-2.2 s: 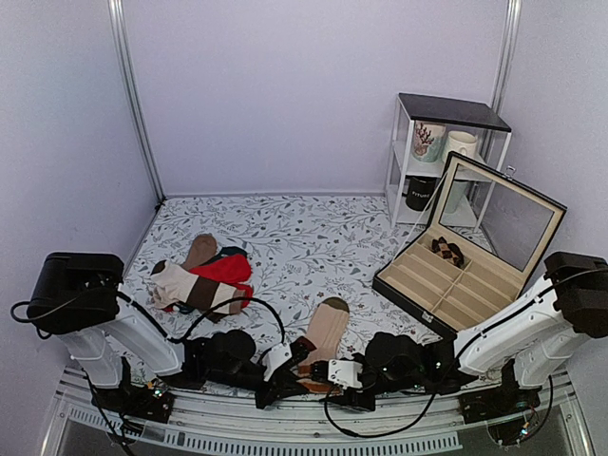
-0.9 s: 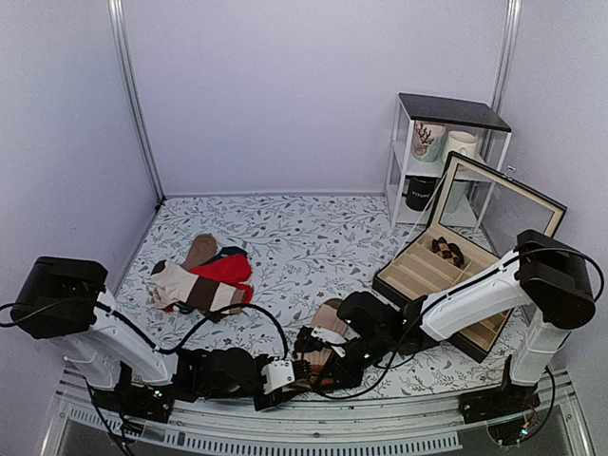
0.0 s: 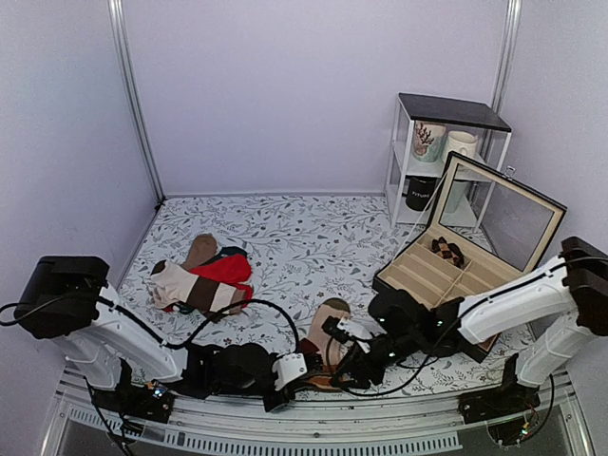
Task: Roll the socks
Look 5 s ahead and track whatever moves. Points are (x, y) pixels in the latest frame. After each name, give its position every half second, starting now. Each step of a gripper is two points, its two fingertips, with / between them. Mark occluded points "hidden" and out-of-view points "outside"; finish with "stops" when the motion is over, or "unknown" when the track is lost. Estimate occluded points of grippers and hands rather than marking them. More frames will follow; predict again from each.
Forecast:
robot's left gripper: (311, 383)/(312, 384) (310, 382)/(310, 383) (310, 383)/(310, 385) (289, 366)/(295, 380) (294, 373)/(298, 393) (298, 375)/(302, 394) (304, 384)/(304, 386) (310, 386)/(310, 387) (310, 386)/(311, 387) (310, 383)/(312, 389) (294, 360)/(299, 386)
robot's right gripper: (330, 383)/(337, 370) (329, 396)/(333, 372) (326, 393)/(328, 378) (319, 387)/(320, 384) (320, 384)/(321, 383) (320, 385)/(321, 384) (323, 388)/(329, 379) (324, 394)/(328, 374) (323, 398)/(328, 378) (325, 389)/(327, 386) (325, 380)/(326, 378)

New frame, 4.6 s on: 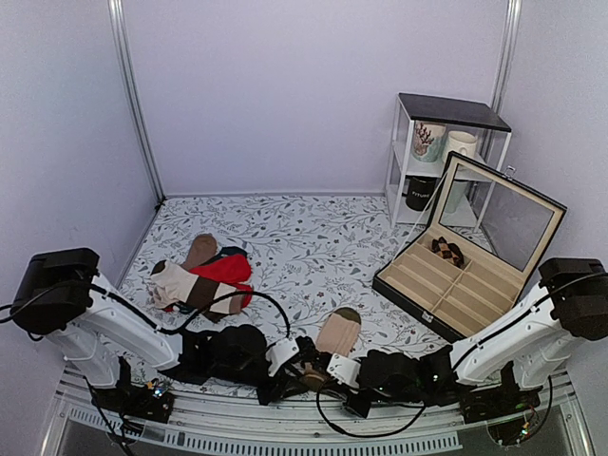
beige sock pair with olive toe: (333, 346) (333, 345) (333, 346) (336, 347) (340, 350) (343, 352) stops
robot's left gripper: (303, 378)/(307, 389) (296, 360)/(300, 388) (307, 370)/(310, 396) (312, 379)/(312, 381) (317, 384)/(318, 385) (317, 384)/(317, 385) (317, 382)/(318, 388) (301, 347)/(306, 392) (317, 372)/(317, 395) (322, 382)/(322, 383) (323, 382)/(323, 383)
robot's right gripper: (324, 389)/(325, 386) (327, 378)/(328, 376) (326, 383)/(327, 381) (325, 385)/(327, 382) (344, 384)/(351, 370) (329, 398)/(336, 377) (329, 391)/(331, 386) (334, 384)/(336, 381) (333, 386)/(334, 384) (333, 386)/(334, 385) (332, 384)/(339, 376)

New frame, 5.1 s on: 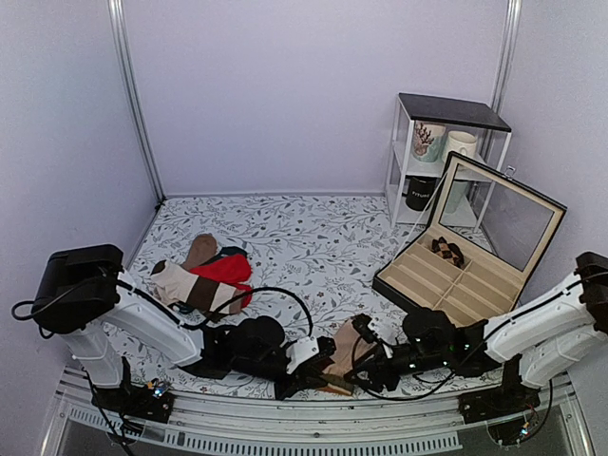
robot's left gripper: (323, 382)/(324, 383) (324, 383)/(325, 384) (324, 382)/(325, 384) (310, 357)/(315, 381) (314, 366)/(315, 389) (316, 377)/(316, 379) (319, 381)/(320, 382) (327, 386)/(327, 387) (329, 387)/(329, 388) (308, 364)/(312, 382) (325, 366)/(325, 387)
robot's right gripper: (345, 379)/(352, 367) (342, 393)/(350, 372) (339, 387)/(341, 382) (339, 380)/(341, 377) (332, 383)/(334, 381) (332, 382)/(334, 380) (352, 374)/(362, 360) (343, 387)/(351, 365) (344, 391)/(347, 384) (350, 384)/(353, 381) (340, 387)/(343, 385)

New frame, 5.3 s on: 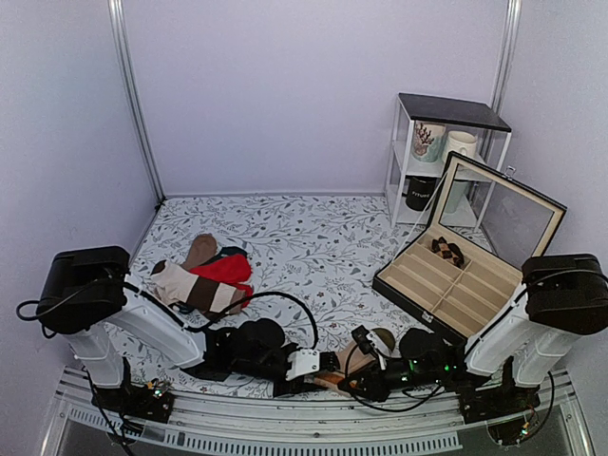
beige sock pair with olive toe: (357, 359) (356, 358) (352, 353) (350, 352) (349, 351) (349, 350) (343, 358) (340, 363) (339, 365) (341, 365) (348, 363)
robot's left gripper: (326, 370)/(325, 389) (326, 381)/(326, 383) (323, 380)/(323, 382) (323, 379)/(324, 381) (325, 381)/(326, 382) (325, 381)/(325, 383) (310, 374)/(313, 383) (311, 366)/(312, 387) (312, 375)/(312, 395) (316, 382)/(316, 389) (323, 381)/(323, 386)
robot's right gripper: (341, 387)/(343, 385) (340, 388)/(343, 385) (343, 370)/(361, 357) (350, 371)/(363, 354) (339, 392)/(348, 370) (332, 385)/(340, 370) (328, 384)/(331, 380) (326, 387)/(329, 385) (327, 388)/(329, 386) (327, 389)/(329, 387) (328, 387)/(336, 379)

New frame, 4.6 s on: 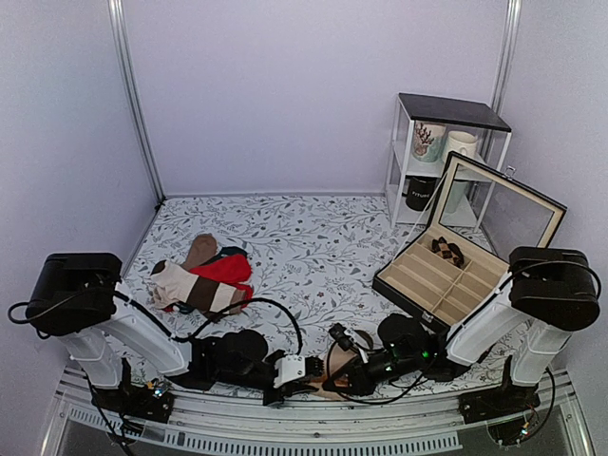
beige sock pair with olive toe: (342, 365) (350, 362) (353, 360) (353, 360) (353, 360) (351, 361) (346, 364) (341, 367) (341, 368) (336, 370) (336, 370)
robot's left gripper: (316, 383)/(316, 389) (325, 380)/(326, 384) (327, 381)/(327, 384) (327, 382)/(328, 385) (328, 382)/(328, 386) (327, 383)/(328, 386) (309, 367)/(312, 383) (319, 367)/(319, 387) (323, 374)/(322, 391) (317, 378)/(316, 400) (318, 374)/(317, 399)
robot's right gripper: (327, 389)/(329, 387) (335, 383)/(344, 373) (348, 391)/(359, 370) (343, 394)/(353, 374) (340, 390)/(349, 368) (341, 387)/(344, 379) (337, 382)/(340, 377) (332, 386)/(334, 383) stops

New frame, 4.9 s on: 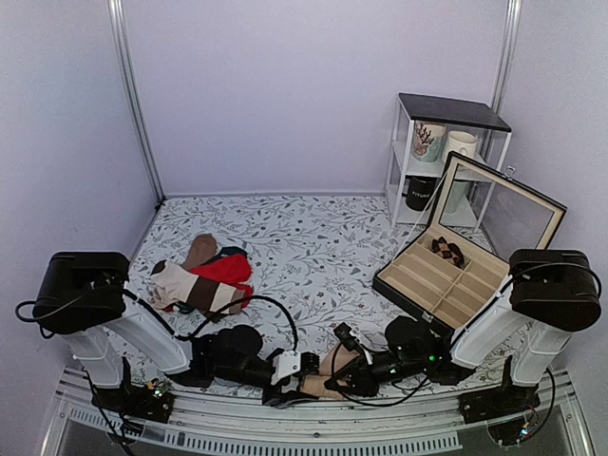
beige sock pair with olive toe: (335, 370) (338, 369) (349, 366) stops
robot's left gripper: (318, 374)/(317, 399) (321, 387)/(321, 389) (331, 388)/(332, 391) (330, 388)/(331, 390) (331, 387)/(331, 390) (330, 385)/(330, 389) (314, 355)/(316, 386) (318, 359)/(319, 393) (325, 364)/(325, 392) (326, 379)/(326, 382) (335, 382)/(335, 385)
robot's right gripper: (330, 387)/(332, 385) (330, 387)/(332, 385) (348, 378)/(359, 366) (351, 394)/(361, 369) (341, 400)/(351, 376) (342, 393)/(345, 387) (344, 386)/(347, 382) (339, 388)/(342, 386) (338, 389)/(340, 387) (338, 390)/(341, 387) (353, 372)/(369, 361)

